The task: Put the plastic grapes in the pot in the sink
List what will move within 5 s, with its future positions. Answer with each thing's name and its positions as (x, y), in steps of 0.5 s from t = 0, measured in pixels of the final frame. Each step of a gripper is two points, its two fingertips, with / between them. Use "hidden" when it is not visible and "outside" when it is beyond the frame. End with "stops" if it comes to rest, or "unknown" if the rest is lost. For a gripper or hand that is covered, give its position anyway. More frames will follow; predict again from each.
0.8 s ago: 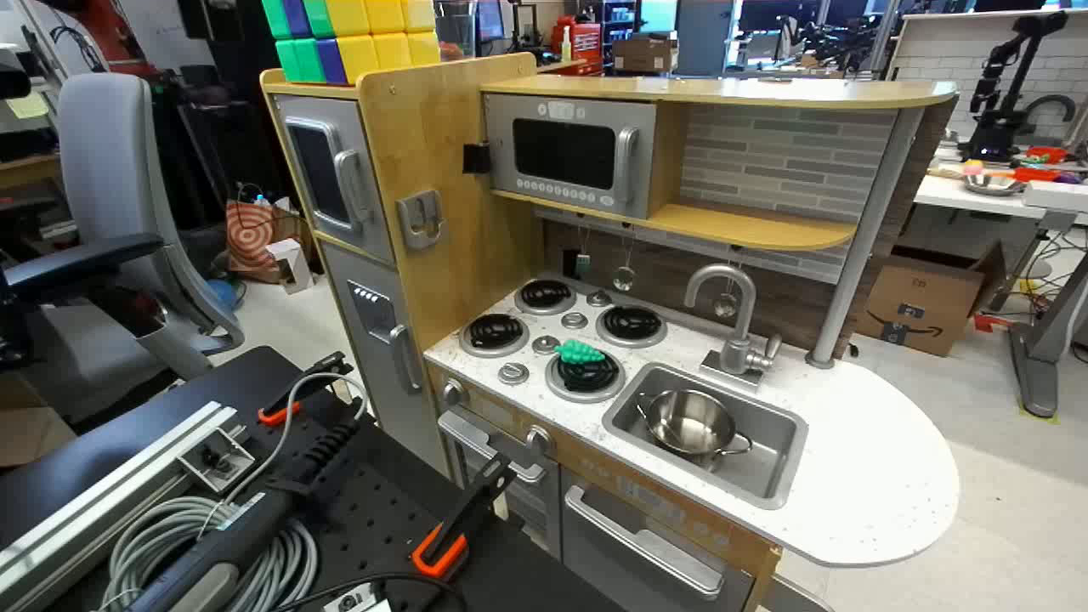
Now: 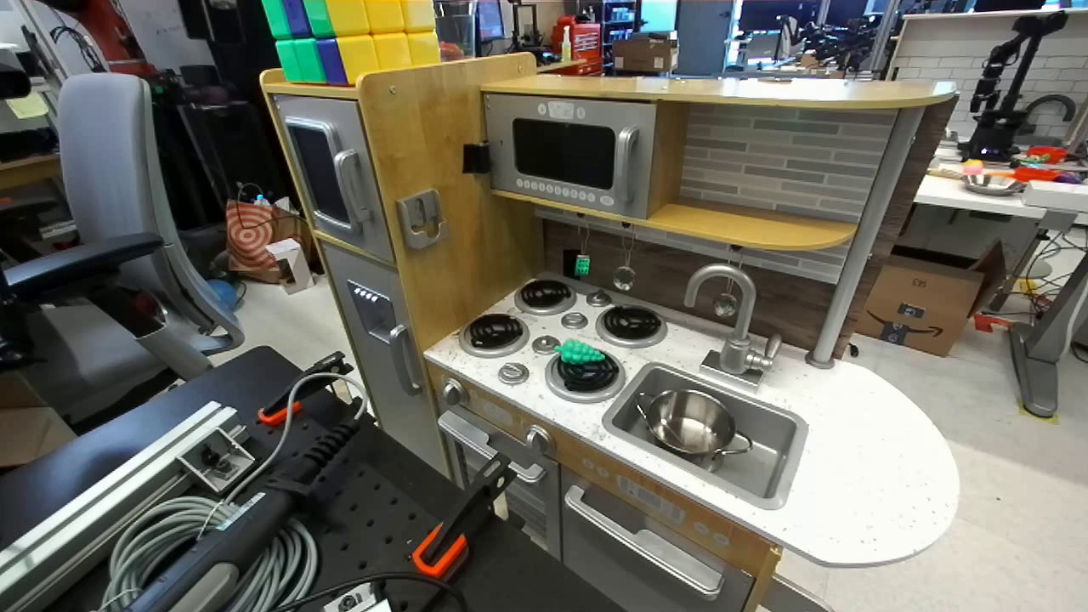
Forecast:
gripper: (231, 42)/(206, 38) (314, 51)/(304, 38) (438, 65)/(436, 34) (451, 105)/(457, 75) (470, 147)/(499, 114) (540, 248)/(556, 208) (607, 287)/(607, 248) (565, 281)/(567, 244) (566, 285)/(571, 248) (568, 304)/(576, 270) (572, 325)/(577, 292)

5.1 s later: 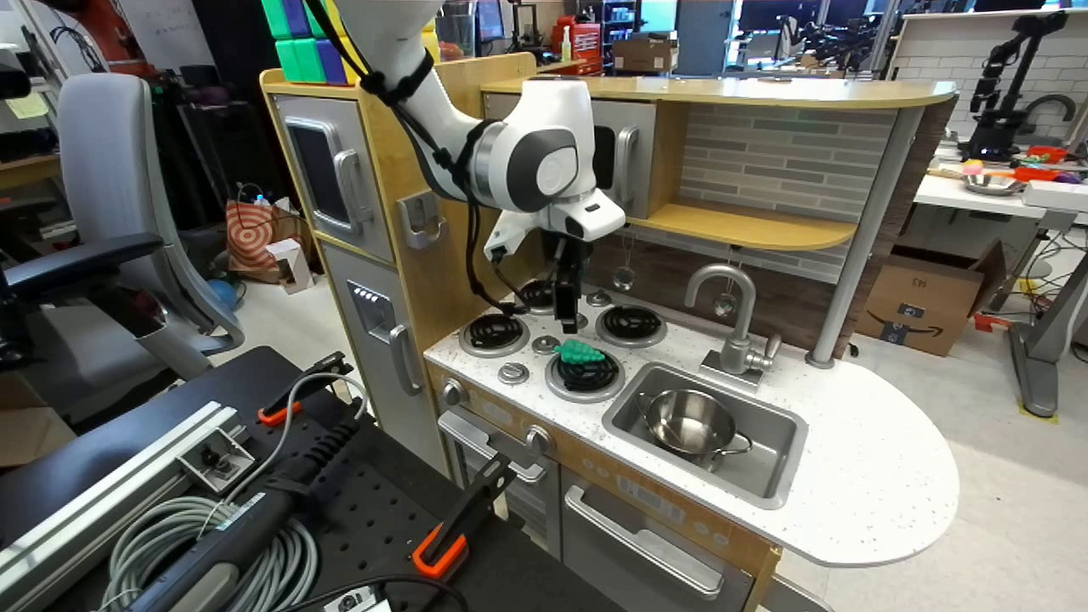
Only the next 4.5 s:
green plastic grapes: (580, 352) (580, 352) (593, 352) (607, 352) (634, 359) (677, 383) (683, 403) (689, 415) (695, 427) (699, 433)
gripper: (572, 329)/(576, 297) (572, 353)/(575, 323) (572, 364)/(574, 343) (574, 362)/(577, 347) (621, 370)/(628, 351) (663, 394)/(677, 375) (659, 412)/(678, 398) (661, 418)/(687, 402) (645, 404)/(678, 379) unknown

